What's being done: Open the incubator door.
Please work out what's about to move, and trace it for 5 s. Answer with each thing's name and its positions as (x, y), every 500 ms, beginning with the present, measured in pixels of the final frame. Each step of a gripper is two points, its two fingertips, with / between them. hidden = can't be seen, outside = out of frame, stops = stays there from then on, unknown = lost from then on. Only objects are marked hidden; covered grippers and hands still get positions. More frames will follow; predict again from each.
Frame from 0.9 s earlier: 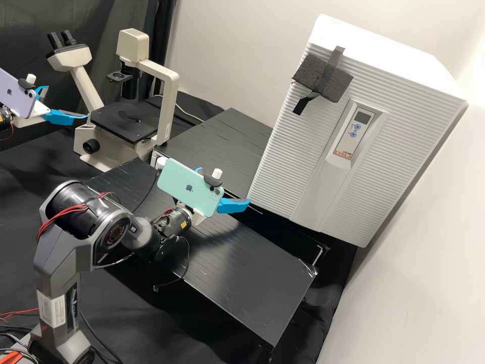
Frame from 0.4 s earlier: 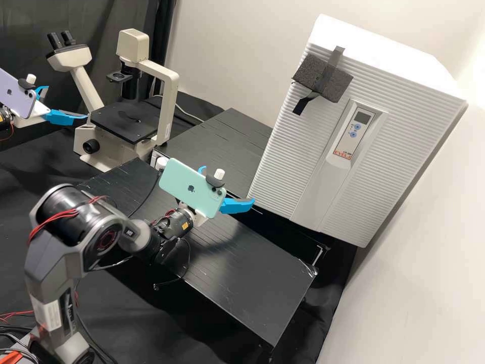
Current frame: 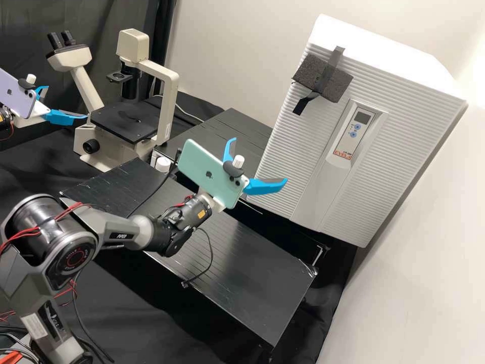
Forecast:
white ribbed incubator door: (349, 146) (349, 146) (349, 146) (349, 146) (349, 146) (349, 146) (349, 146) (349, 146) (349, 148) (350, 153) (355, 162)
robot's right gripper: (282, 183)/(232, 143) (301, 160)/(250, 119) (299, 142)/(268, 117) (300, 142)/(269, 118) (306, 146)/(275, 120) (305, 145)/(274, 121) (304, 148)/(273, 124) (308, 150)/(276, 126) (304, 154)/(271, 129) (302, 180)/(250, 130) (284, 183)/(226, 129)

